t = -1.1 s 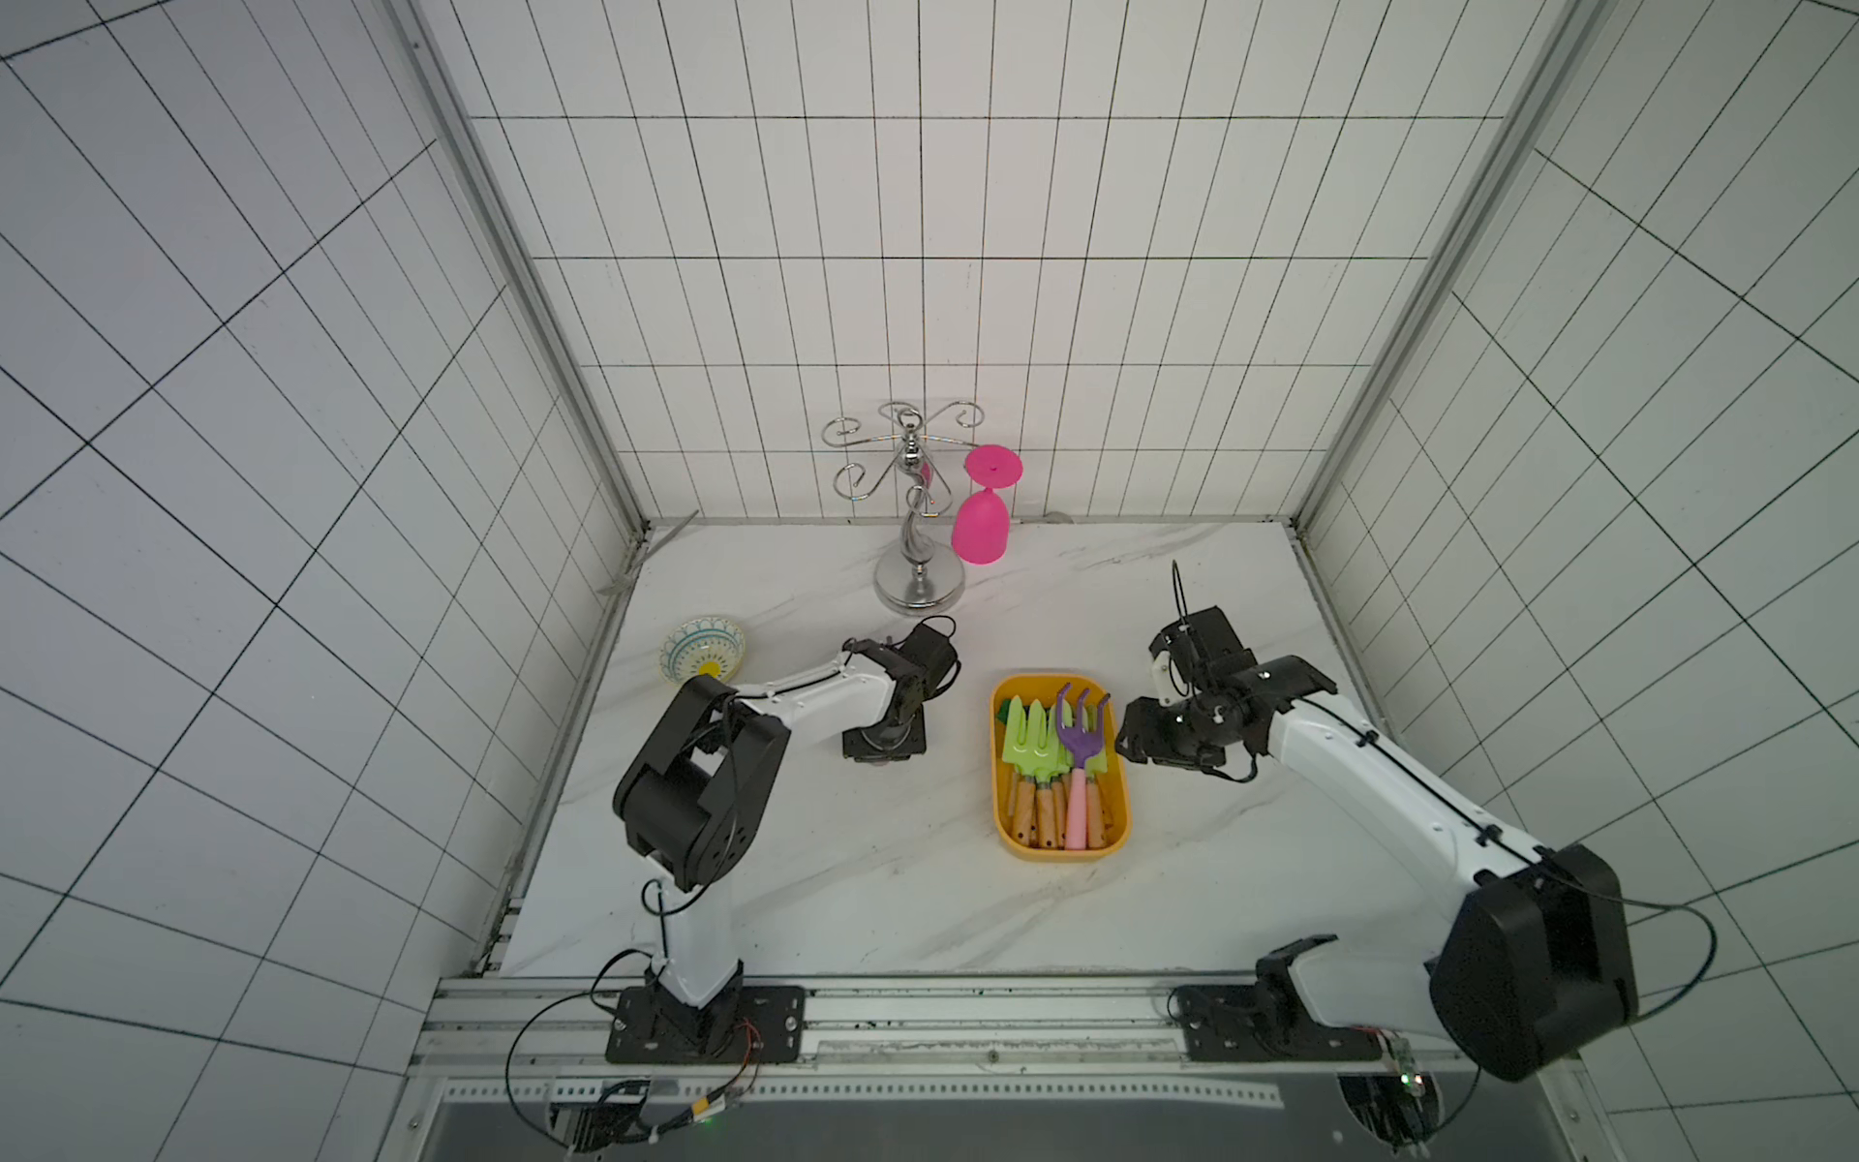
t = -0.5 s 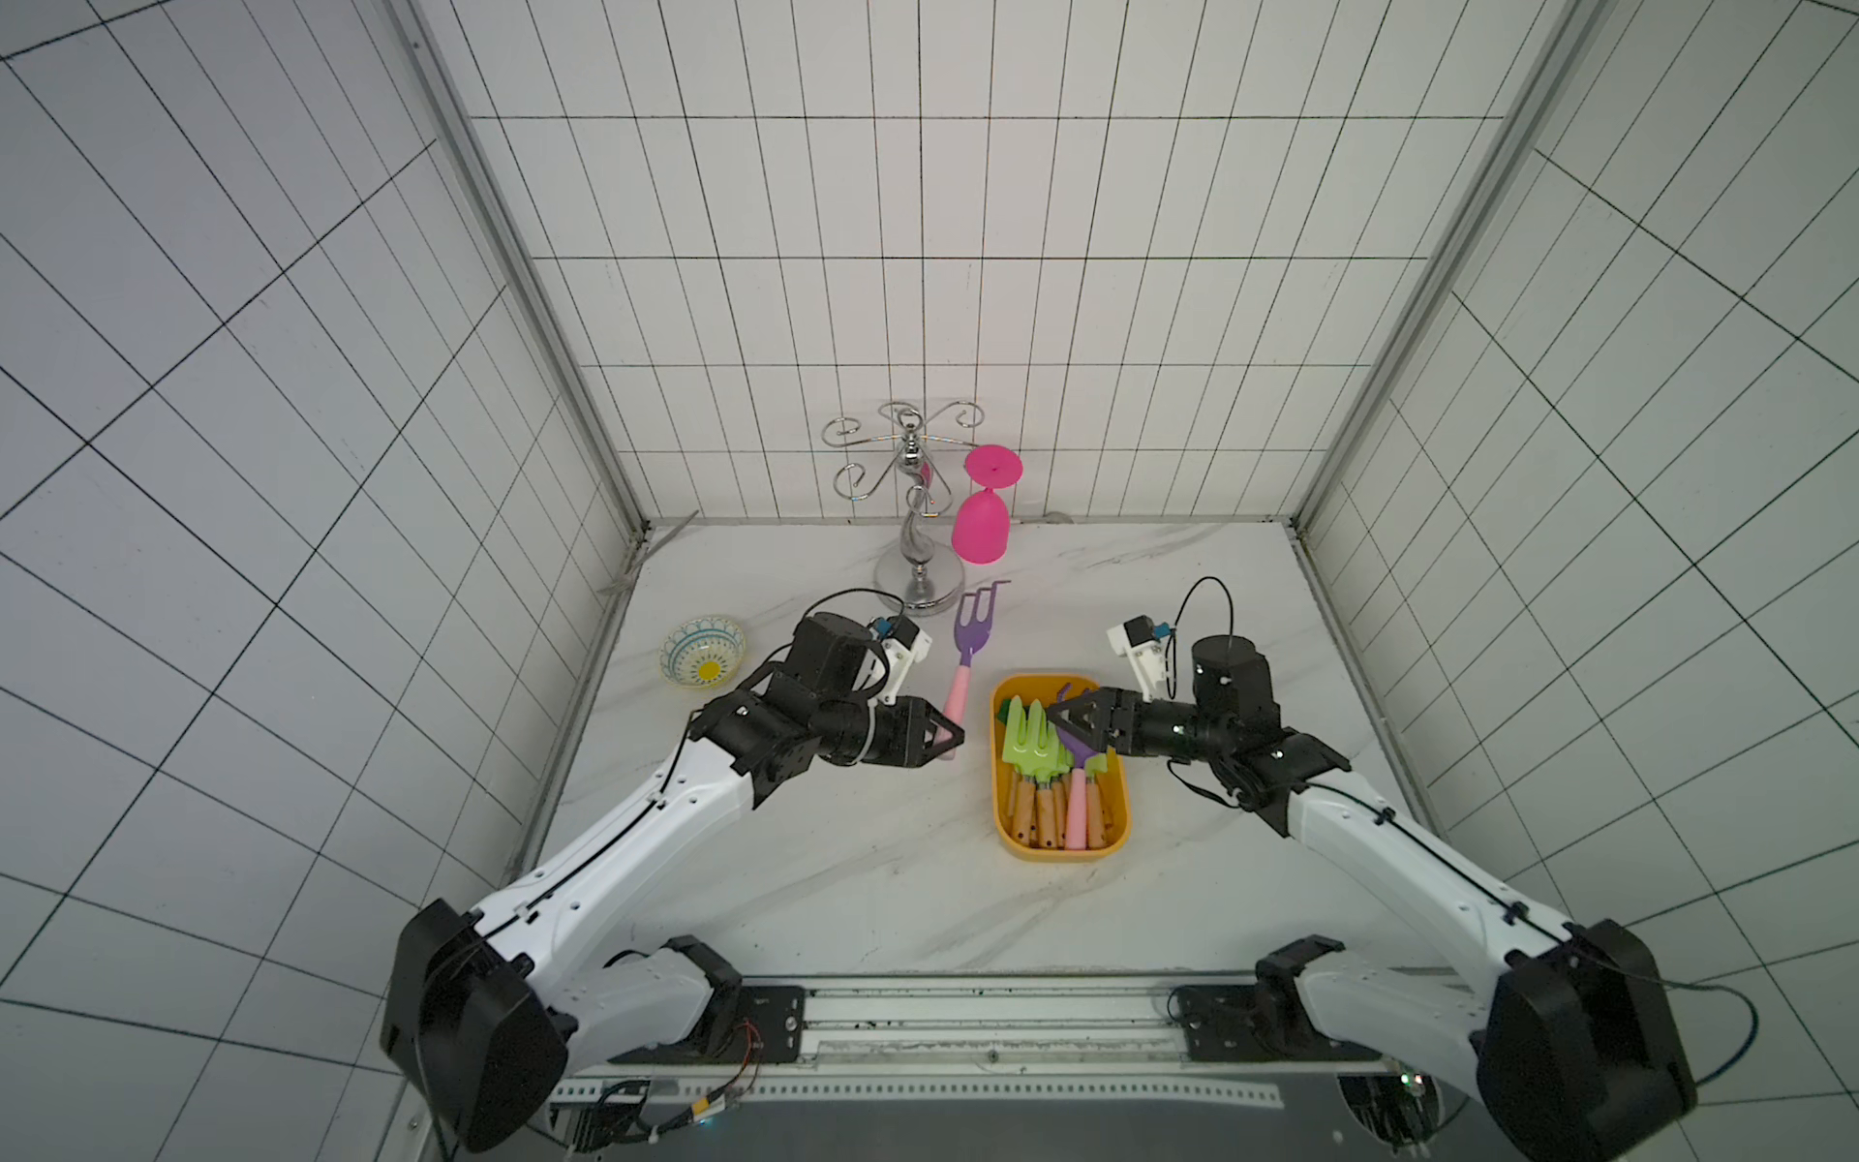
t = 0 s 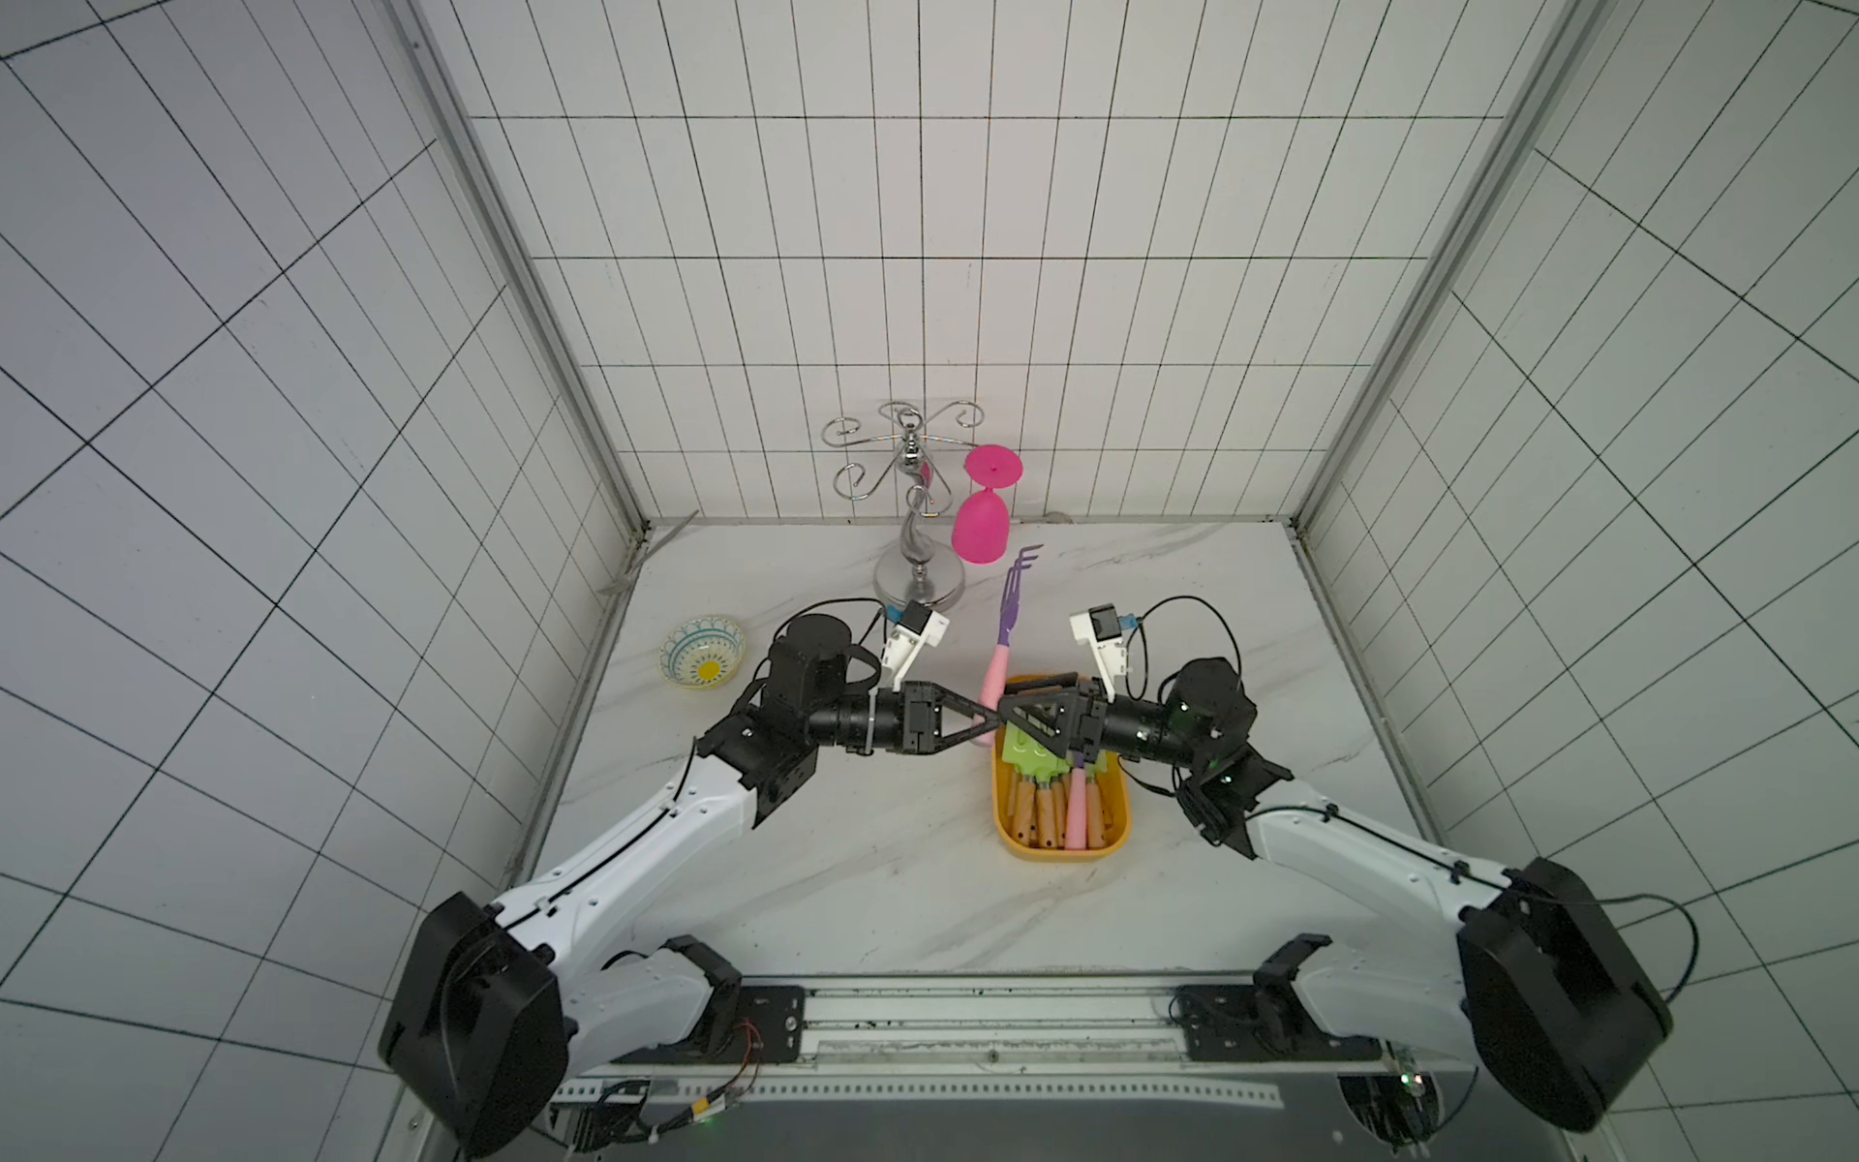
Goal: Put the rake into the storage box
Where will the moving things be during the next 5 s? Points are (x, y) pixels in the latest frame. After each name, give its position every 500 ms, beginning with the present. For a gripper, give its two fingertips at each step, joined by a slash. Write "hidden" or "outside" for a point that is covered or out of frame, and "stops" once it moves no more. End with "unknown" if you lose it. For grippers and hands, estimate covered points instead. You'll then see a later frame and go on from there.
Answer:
purple rake with pink handle: (1005, 633) (1028, 649) (1051, 665) (1058, 730) (1058, 771) stops
robot's left gripper: (991, 721)/(998, 721) (1004, 731)/(1010, 731) (944, 716)/(983, 719) (865, 727)/(920, 723) (864, 741)/(918, 739) (869, 746)/(923, 745) (871, 748)/(926, 748) (879, 715)/(934, 718) (801, 666)/(876, 666) (671, 660)/(740, 636) (705, 663)/(771, 651)
robot's right gripper: (998, 703)/(1004, 690) (990, 687)/(990, 683) (1022, 700)/(1032, 699) (1051, 796)/(1066, 795) (1038, 796)/(1073, 792) (1053, 770)/(1074, 766) (1045, 777)/(1059, 774) (1064, 700)/(1114, 693) (1241, 640)/(1318, 657) (1209, 682)/(1277, 693) (1213, 669)/(1281, 679)

